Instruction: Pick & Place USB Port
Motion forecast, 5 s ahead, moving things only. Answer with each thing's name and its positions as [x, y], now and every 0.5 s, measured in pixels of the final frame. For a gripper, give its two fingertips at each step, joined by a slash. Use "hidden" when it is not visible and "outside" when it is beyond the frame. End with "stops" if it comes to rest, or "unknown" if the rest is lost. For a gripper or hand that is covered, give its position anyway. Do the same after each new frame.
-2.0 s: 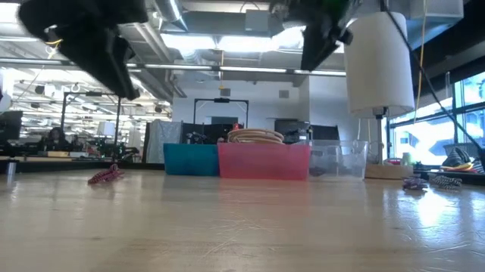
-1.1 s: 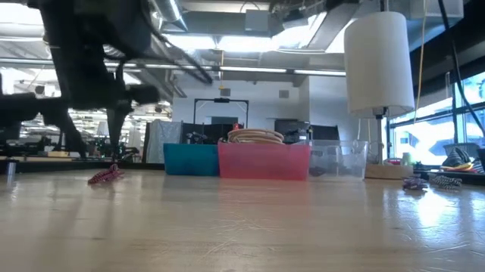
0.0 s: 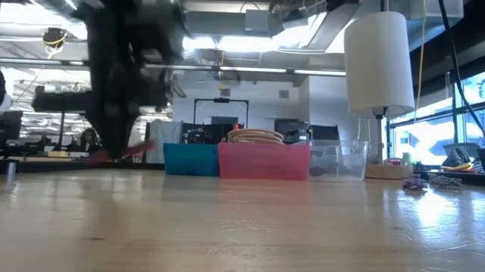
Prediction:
red braided cable: [120, 153] hidden hidden hidden hidden [318, 11] [319, 41] [321, 92] [322, 121] [322, 145] [322, 165]
robot's left gripper: [118, 156]/[117, 157] outside outside outside outside outside [248, 13]/outside [227, 17]/[230, 2] [222, 5]/outside outside outside
robot's right gripper: [329, 3]/[329, 10] outside outside outside outside outside [338, 54]/[339, 54] [327, 98]/[328, 98] [328, 135]/[329, 135] [327, 154]/[328, 154] [320, 171]/[321, 171]

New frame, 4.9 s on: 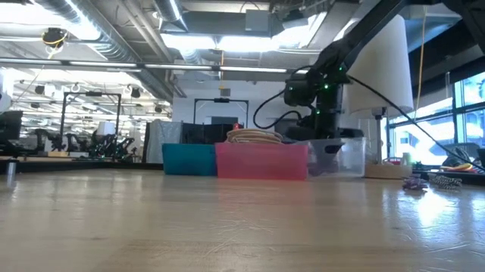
robot's right gripper: [322, 170]/[322, 170] [313, 169]/[322, 168] [306, 143]/[316, 141] [327, 108]/[334, 108] [403, 114]/[408, 116] [458, 116]/[451, 118] outside outside outside outside outside

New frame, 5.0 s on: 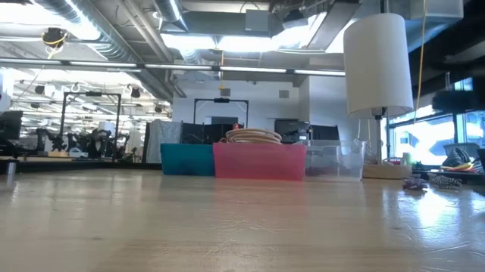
dark teal braided cable: [482, 193] [417, 157] [352, 122] [316, 109] [322, 131] [329, 153] [331, 163] [331, 167] stops
robot's right gripper: outside [358, 89]/[357, 89] [306, 91]/[307, 91] [306, 107]/[307, 107] [312, 141]/[313, 141] [321, 152]/[322, 152] [319, 164]/[321, 163] [312, 157]/[323, 154] [334, 119]/[340, 115] [432, 122]/[444, 124] [424, 143]/[441, 145]

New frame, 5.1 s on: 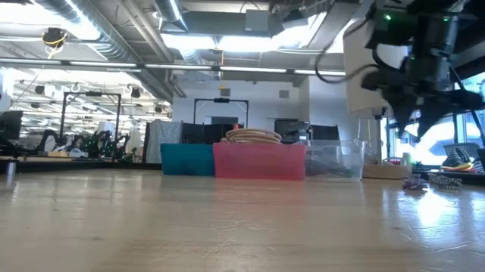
red braided cable: [318, 169] [318, 169] [319, 169] [322, 169] [330, 169] [330, 169] [330, 169] [330, 169] [328, 169] [325, 169] [321, 169]
dark teal braided cable: [331, 168] [331, 168] [332, 168] [335, 169] [341, 169] [341, 169] [341, 169] [341, 169] [340, 170] [338, 170] [335, 171]
black-and-white braided cable: [445, 181] [445, 181] [446, 181] [452, 181] [452, 180] [440, 151] [399, 118] [345, 119] [333, 141] [331, 162] [327, 165]
clear plastic bin: [330, 160] [330, 160] [331, 160] [334, 160] [341, 159] [341, 159] [341, 159] [341, 159] [339, 159] [336, 160] [333, 160]
robot's right gripper: [403, 140]/[419, 144] [432, 156]/[450, 155] [436, 171]/[452, 168] [462, 192]/[474, 190] [455, 183]/[456, 183] [448, 162]/[448, 162] [373, 87]/[373, 87] [337, 110]/[337, 110] [336, 151]/[336, 151] [325, 166]/[327, 166] [324, 128]/[331, 126]

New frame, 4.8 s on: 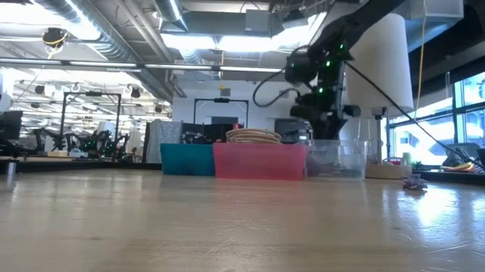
purple braided cable: [415, 184] [415, 184] [415, 184] [415, 184] [415, 184] [426, 183] [423, 174] [383, 118] hidden [289, 4] [282, 3]
robot's left gripper: outside outside outside outside outside outside outside outside [248, 3]/outside outside outside
robot's right gripper: [318, 148]/[326, 147] [379, 113]/[382, 113] [456, 140]/[447, 141] [415, 149]/[402, 147] [428, 173]/[408, 171] [431, 192]/[419, 190] [419, 180]/[418, 179] [379, 122]/[378, 122] outside outside outside

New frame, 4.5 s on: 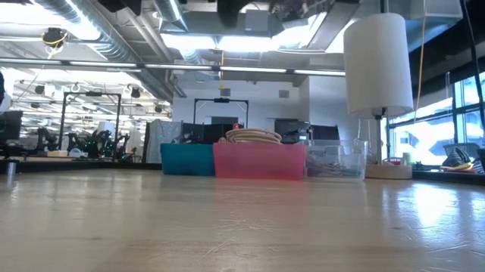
purple braided cable: [289, 4] [282, 3] [275, 3] [266, 4] [222, 50] [194, 115] hidden hidden hidden hidden hidden
robot's left gripper: outside outside outside outside [222, 46]/[223, 46] [194, 124]/[195, 124] [198, 149]/[198, 149] [191, 164]/[193, 164] [194, 157]/[205, 153] [207, 77]/[217, 71] [195, 3]/outside
robot's right gripper: outside outside outside outside [342, 21]/[339, 31] [348, 29]/[345, 39] [356, 32]/[351, 44] [356, 32]/[351, 44] [356, 32]/[351, 44] [372, 25]/[364, 37] outside/[364, 16]

